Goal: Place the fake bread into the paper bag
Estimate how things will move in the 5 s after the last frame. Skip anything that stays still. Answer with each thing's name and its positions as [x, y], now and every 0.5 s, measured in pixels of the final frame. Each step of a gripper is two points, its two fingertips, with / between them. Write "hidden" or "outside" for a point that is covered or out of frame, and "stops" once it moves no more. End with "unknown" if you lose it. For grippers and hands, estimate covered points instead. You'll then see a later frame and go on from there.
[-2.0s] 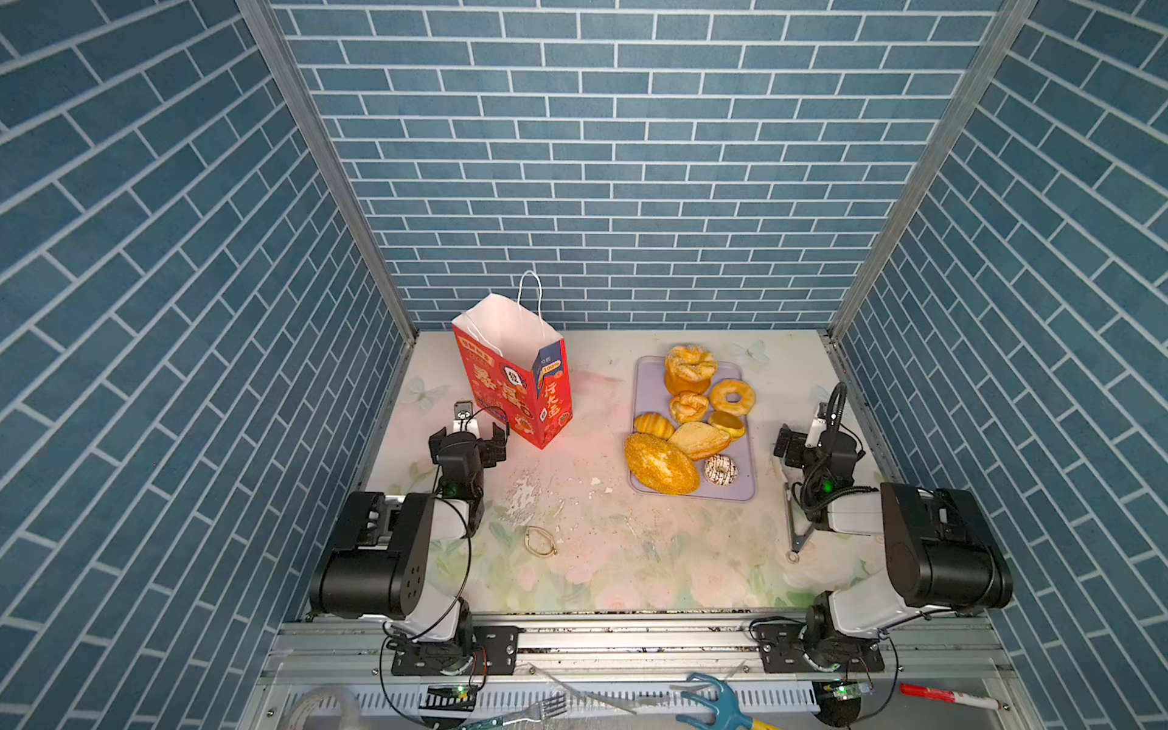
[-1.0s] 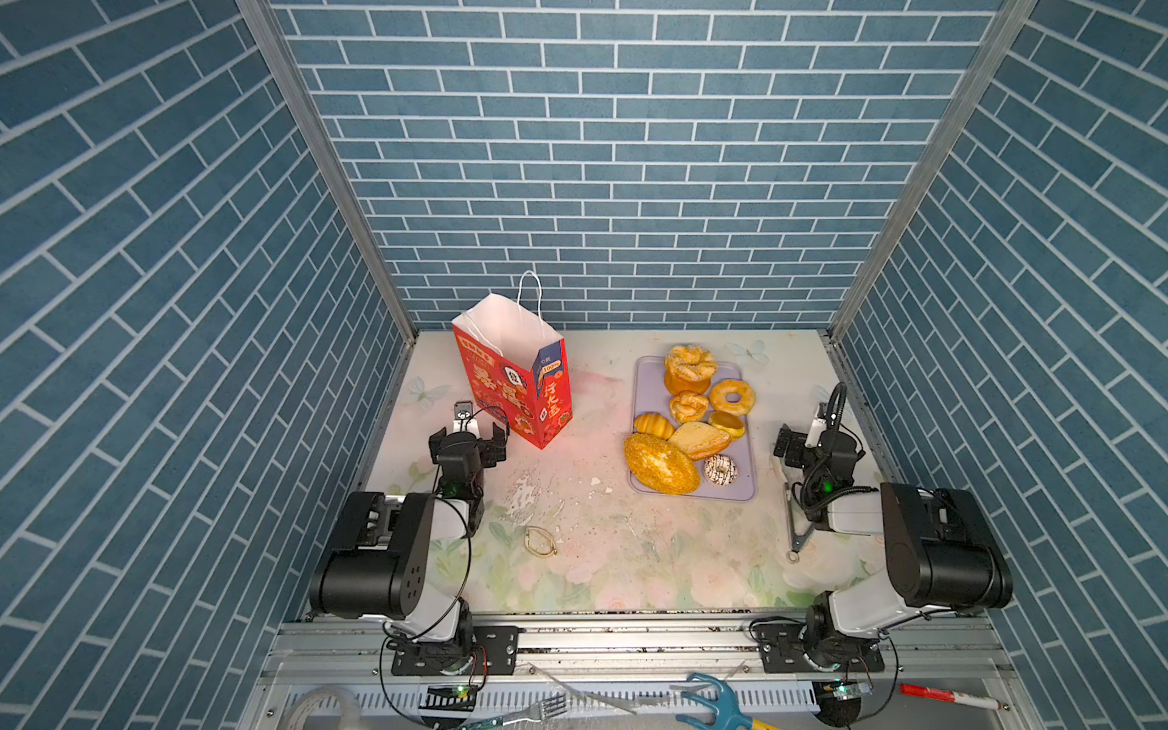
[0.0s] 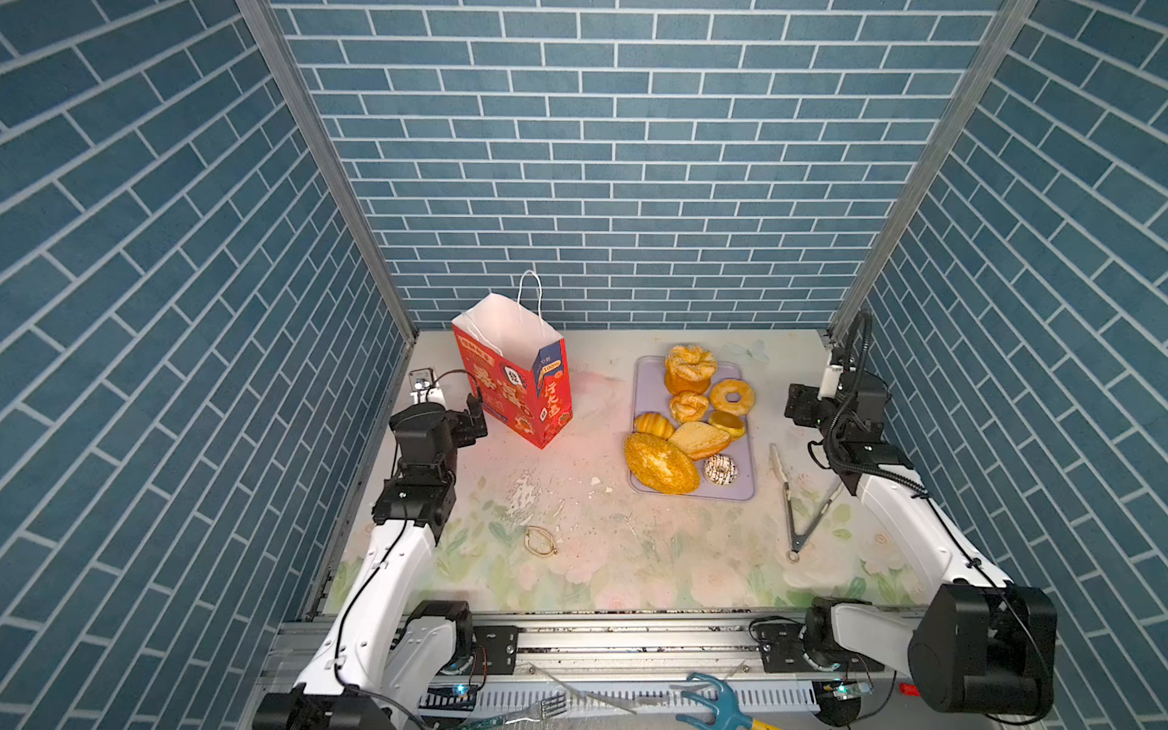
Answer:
red paper bag: [516, 370] [516, 370] [516, 370] [516, 371] [518, 376] [535, 385] [572, 412] [577, 426] stops
robot's left gripper: [420, 408]/[472, 398] [431, 381]/[483, 370] [456, 346]/[500, 331] [486, 334]/[495, 331] [501, 330]/[501, 330] [539, 337]/[539, 337] [588, 332]/[589, 332] [594, 357]/[594, 357] stops
robot's right gripper: [791, 387]/[830, 393] [734, 382]/[768, 380] [695, 394]/[725, 389] [685, 388]/[711, 383] [682, 381]/[703, 377] [685, 379]/[704, 375] [685, 391]/[704, 387] [680, 398]/[699, 393] [658, 381]/[683, 375] [642, 359]/[663, 358] [656, 360]/[656, 360]

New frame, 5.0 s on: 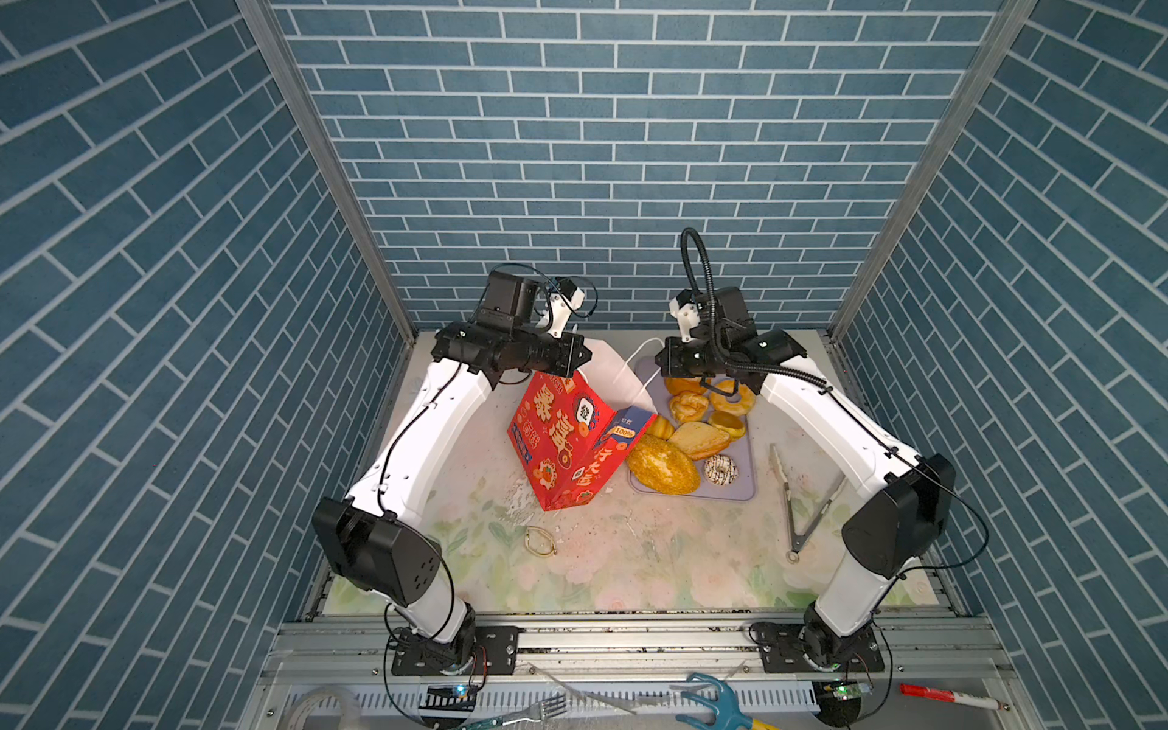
red paper bag: [580, 423] [598, 398] [591, 400] [577, 401] stops
metal tongs with white tips: [803, 502] [803, 502] [803, 502] [803, 502] [803, 502] [803, 502] [803, 502] [803, 502] [802, 499] [801, 473] [799, 453]
robot's left gripper: [591, 353]/[591, 353] [572, 347]/[572, 347] [549, 353]/[570, 354] [514, 353]/[551, 356] [470, 357]/[510, 346] [467, 374]/[510, 357] [468, 364]/[512, 350] [472, 351]/[515, 338] [472, 345]/[515, 333] stops
robot's right gripper: [656, 360]/[656, 360] [663, 352]/[663, 352] [650, 349]/[668, 348] [650, 341]/[692, 334] [723, 367]/[770, 366] [759, 462]/[802, 471] [781, 488]/[824, 505] [784, 508]/[829, 531] [782, 510]/[820, 528] [787, 482]/[816, 492] [786, 465]/[822, 475]

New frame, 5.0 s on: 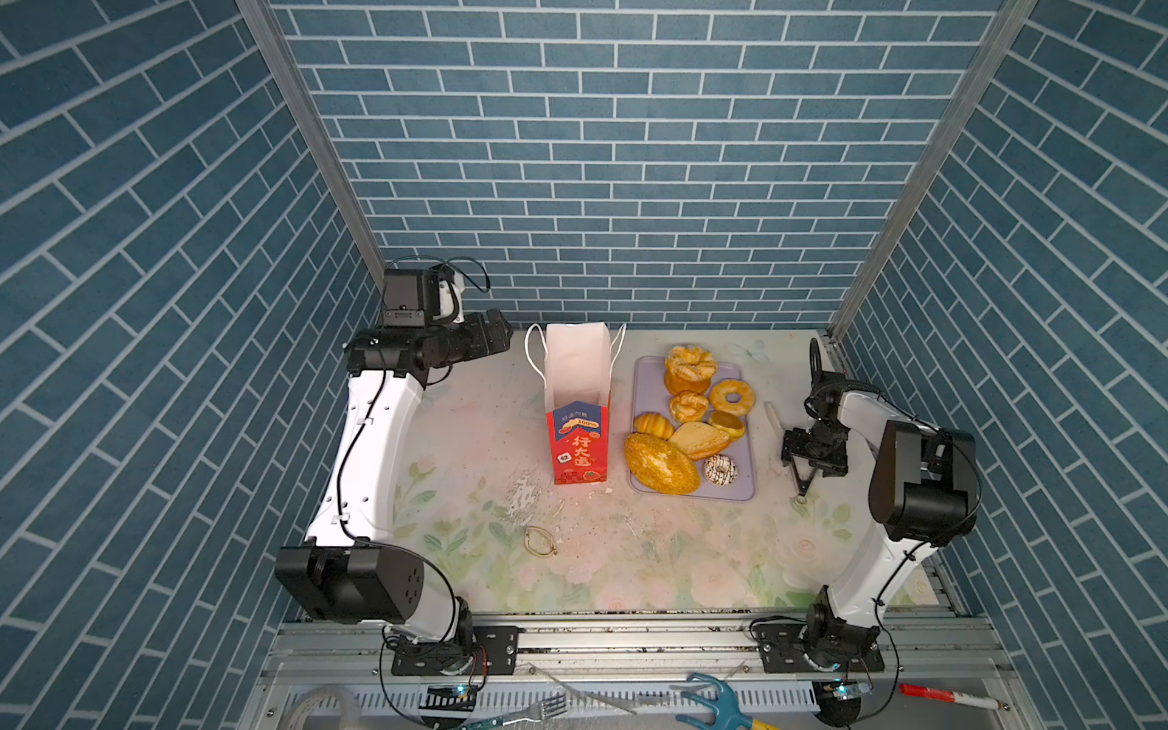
metal tongs with white tips: [799, 453] [798, 453] [794, 451] [798, 439] [803, 428] [805, 413] [766, 385] [737, 366] [721, 355] [716, 358] [715, 365]
robot's left gripper: [468, 339]/[511, 327] [471, 338]/[513, 326] [472, 332]/[513, 321] [469, 338]/[510, 325] [466, 339]/[508, 325] [469, 340]/[510, 326] [482, 337]/[526, 330] [494, 342]/[538, 338] stops
robot's right gripper: [786, 465]/[822, 475] [785, 470]/[818, 480] [785, 470]/[813, 478] [788, 469]/[811, 475] [802, 441]/[827, 447] [809, 431]/[835, 436] [781, 403]/[807, 403] [745, 387]/[769, 387] [727, 367]/[746, 369] [719, 378]/[736, 381] [716, 386]/[731, 389]

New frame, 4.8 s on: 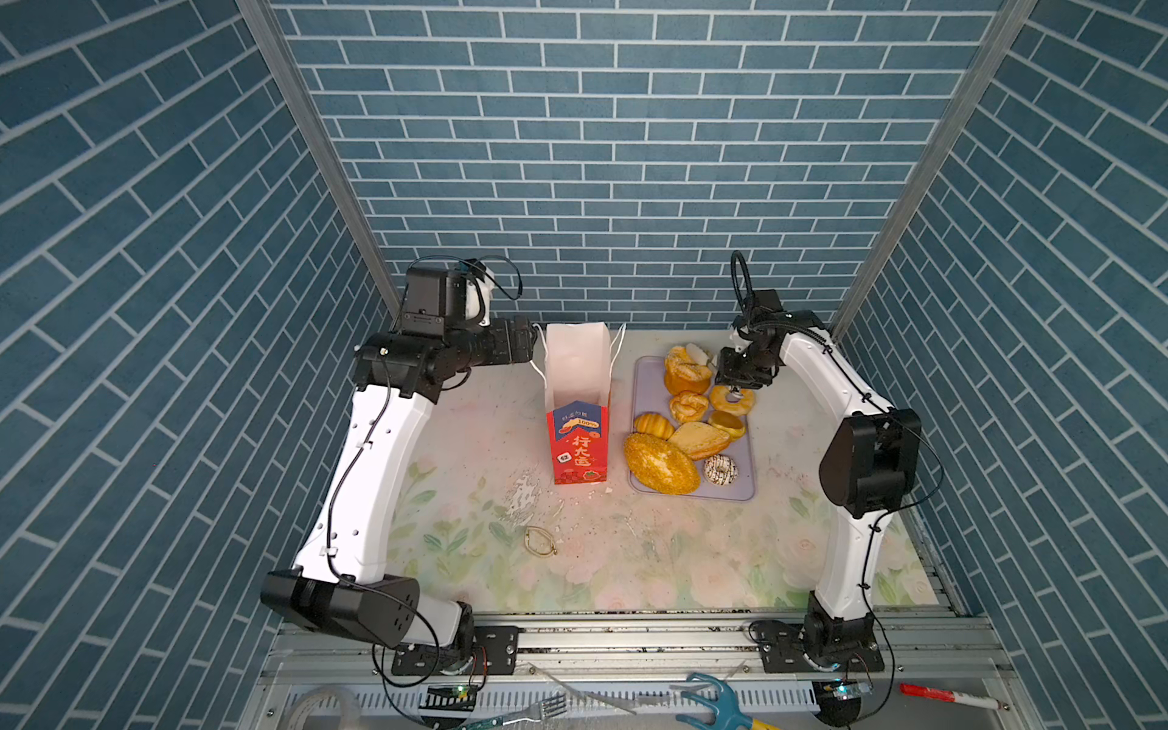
metal tongs with white tips: [714, 363] [717, 370] [717, 373] [715, 374] [724, 359] [738, 330] [732, 283] [688, 265] [641, 309] [629, 335] [620, 339]
large knotted round bread: [688, 370] [688, 370] [688, 370] [686, 370] [687, 357] [696, 320] [684, 264] [628, 239] [584, 295] [580, 330] [572, 337]
robot's left gripper: [491, 335]/[537, 331] [492, 332]/[538, 328] [493, 334]/[539, 330] [490, 337]/[537, 333] [493, 341]/[540, 338] [501, 343]/[546, 340] [511, 346]/[550, 342] [522, 348]/[546, 344] [530, 352]/[536, 350] stops
robot's right gripper: [715, 382]/[731, 385] [719, 385]/[735, 388] [718, 386]/[731, 390] [718, 388]/[729, 391] [722, 379]/[731, 382] [739, 355]/[749, 358] [741, 313]/[753, 313] [701, 300]/[713, 297] [658, 342]/[669, 335] [652, 366]/[662, 359] [638, 367]/[649, 360]

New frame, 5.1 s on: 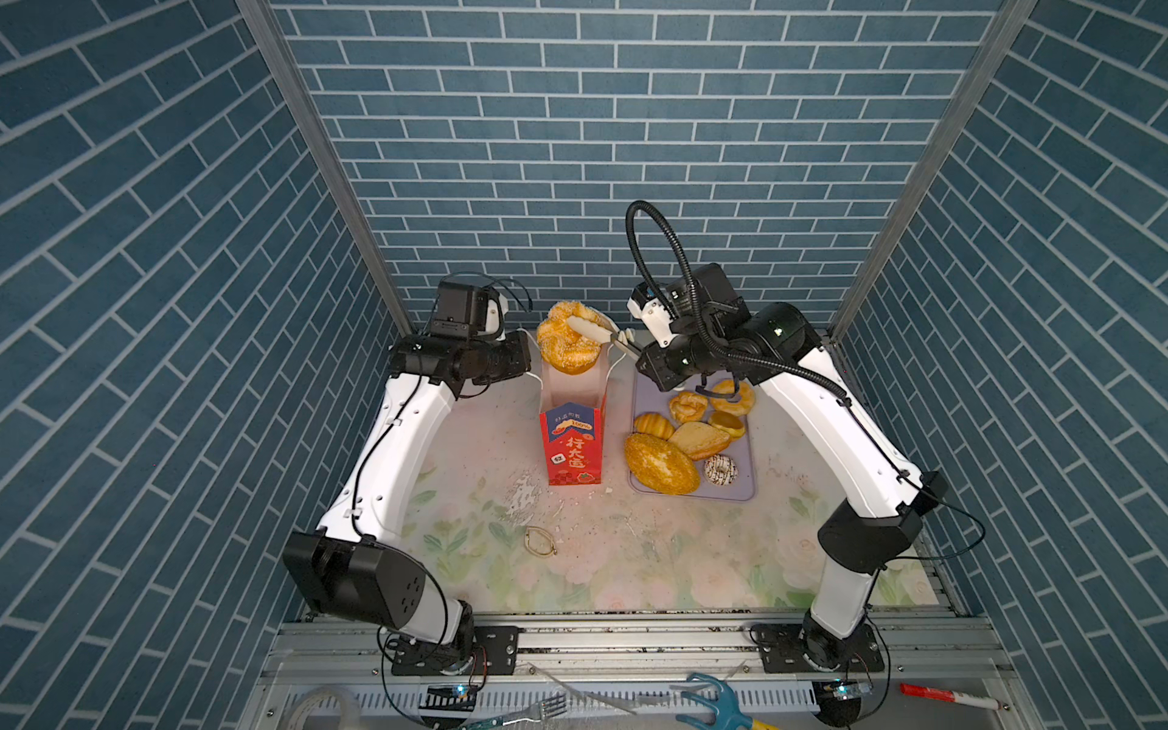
metal tongs with white tips: [619, 339] [615, 343] [613, 332] [634, 300] [721, 332] [724, 387] [708, 397] [699, 402] [699, 400] [703, 358] [691, 292]
large knotted round bread: [571, 338] [575, 339] [575, 389] [573, 402] stops
small knotted bun: [688, 407] [688, 407] [688, 407] [688, 407] [688, 407] [688, 407] [688, 407] [687, 405] [684, 401] [687, 352] [665, 272]
robot's right gripper: [638, 367]/[649, 360] [636, 369]/[647, 362] [630, 359]/[646, 348] [644, 327]/[661, 318] [737, 352]/[757, 348] [734, 413]/[753, 409] [717, 417]/[736, 413] [707, 418]/[725, 414] [706, 413]/[719, 410] [718, 378]/[731, 376] [712, 308]/[726, 303]

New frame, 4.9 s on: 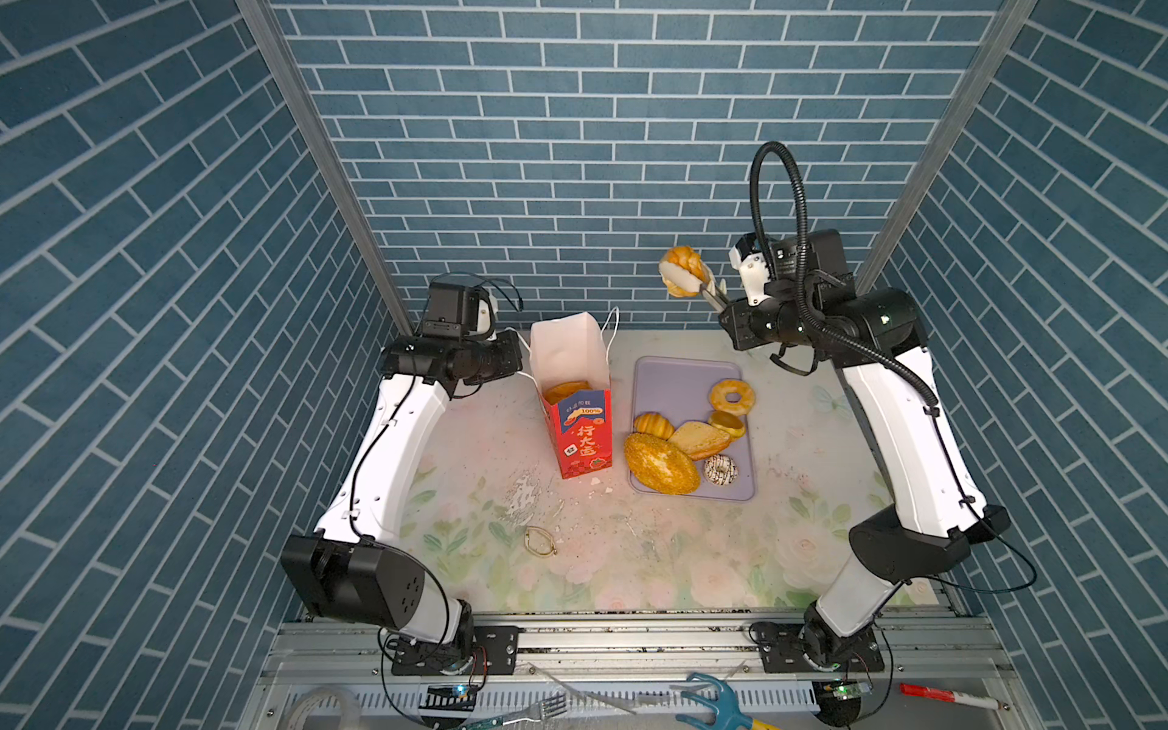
metal tongs with white tips: [706, 292] [631, 292] [608, 334] [597, 349] [607, 333] [657, 309] [706, 352] [755, 396] [754, 400] [762, 385] [761, 348]
small knotted bun: [683, 272] [593, 270] [578, 320] [567, 364] [558, 382] stops
ring-shaped bread: [732, 396] [732, 396] [732, 396] [732, 396] [732, 396] [732, 396] [732, 396] [732, 396] [732, 396] [735, 380] [727, 336]
robot's right gripper: [721, 319]/[735, 315] [653, 321]/[665, 314] [618, 360]/[628, 351] [616, 375]/[631, 361] [612, 360]/[631, 345] [707, 329]/[732, 319] [776, 414]/[800, 414] [772, 421]/[791, 422] [762, 417]/[774, 418] [765, 410]/[776, 410] [775, 383]/[786, 384]

